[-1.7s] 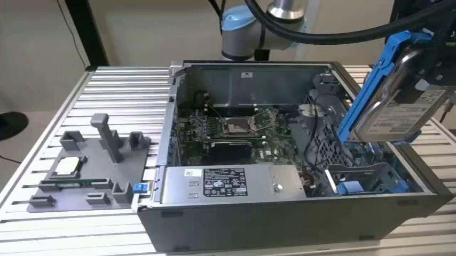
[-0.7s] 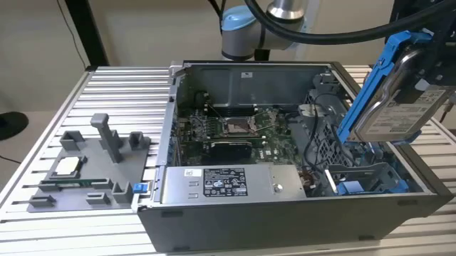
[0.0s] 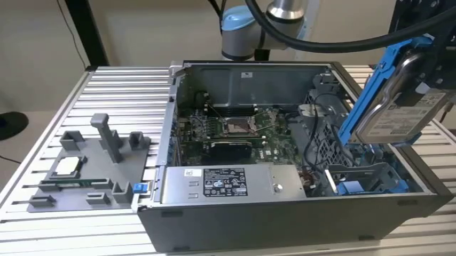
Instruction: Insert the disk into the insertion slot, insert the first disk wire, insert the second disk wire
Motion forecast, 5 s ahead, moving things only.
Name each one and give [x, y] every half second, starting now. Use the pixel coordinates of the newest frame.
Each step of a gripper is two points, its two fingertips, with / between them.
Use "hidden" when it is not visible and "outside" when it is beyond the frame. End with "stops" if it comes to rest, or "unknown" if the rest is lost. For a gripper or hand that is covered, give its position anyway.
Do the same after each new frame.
hard disk in blue caddy: [401, 97] [398, 101] [396, 106] [392, 113] [389, 120] [387, 125] [384, 130] [382, 137] [380, 141] [378, 144] [377, 145]
gripper: [396, 97]/[396, 97] [394, 102]/[394, 102] [392, 108]/[392, 108] [391, 115]/[391, 115] [389, 121]/[389, 121] [387, 126]/[387, 126] [385, 132]/[385, 132] [386, 138]/[386, 138] [386, 142]/[386, 142] [382, 144]/[382, 144] [379, 145]/[379, 145]

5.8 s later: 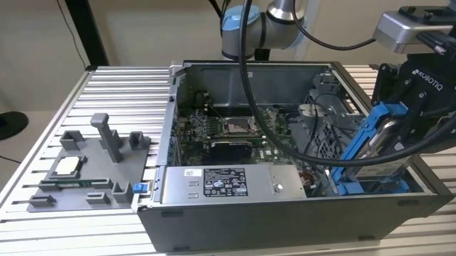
hard disk in blue caddy: [375, 148] [372, 154] [369, 160] [366, 165] [363, 171] [358, 181] [353, 191] stops
gripper: [379, 146]/[379, 146] [378, 147]/[378, 147] [375, 151]/[375, 151] [365, 133]/[391, 167] [363, 126]/[397, 170] [365, 123]/[399, 167] [368, 118]/[404, 163] [369, 114]/[404, 157] [365, 111]/[399, 153] [362, 111]/[395, 151] [359, 111]/[392, 150]

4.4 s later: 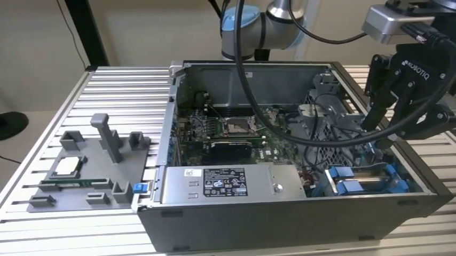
gripper: [363, 111]/[396, 152] [360, 111]/[392, 150] [357, 111]/[390, 150] [357, 111]/[390, 150] [356, 111]/[390, 150] [356, 112]/[390, 150] [355, 112]/[390, 151] [367, 136]/[367, 136] [367, 136]/[367, 136] [368, 136]/[368, 136] [371, 137]/[371, 137]

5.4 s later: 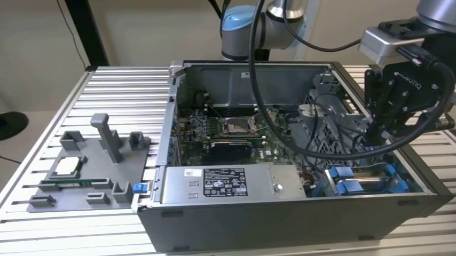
gripper: [373, 139]/[373, 139] [374, 142]/[374, 142] [375, 145]/[375, 145] [376, 148]/[376, 148] [375, 150]/[375, 150] [375, 150]/[375, 150] [375, 150]/[375, 150] [375, 151]/[375, 151] [375, 153]/[375, 153] [376, 155]/[376, 155] [376, 158]/[376, 158]

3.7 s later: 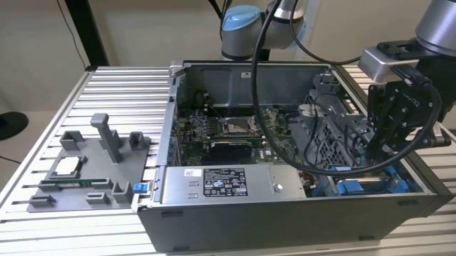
gripper: [375, 152]/[375, 152] [376, 154]/[376, 154] [377, 156]/[377, 156] [375, 159]/[375, 159] [374, 160]/[374, 160] [375, 161]/[375, 161] [376, 162]/[376, 162] stops

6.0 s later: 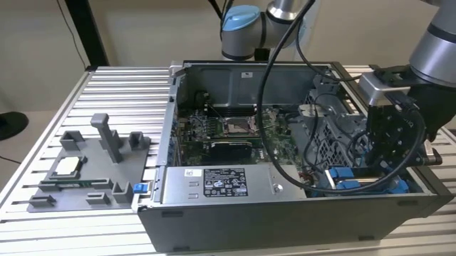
gripper: [373, 167]/[373, 167] [379, 160]/[379, 160] [385, 154]/[385, 154] [391, 153]/[391, 153] [389, 134]/[415, 165] [385, 130]/[419, 169] [385, 130]/[419, 170] [383, 130]/[416, 170] stops

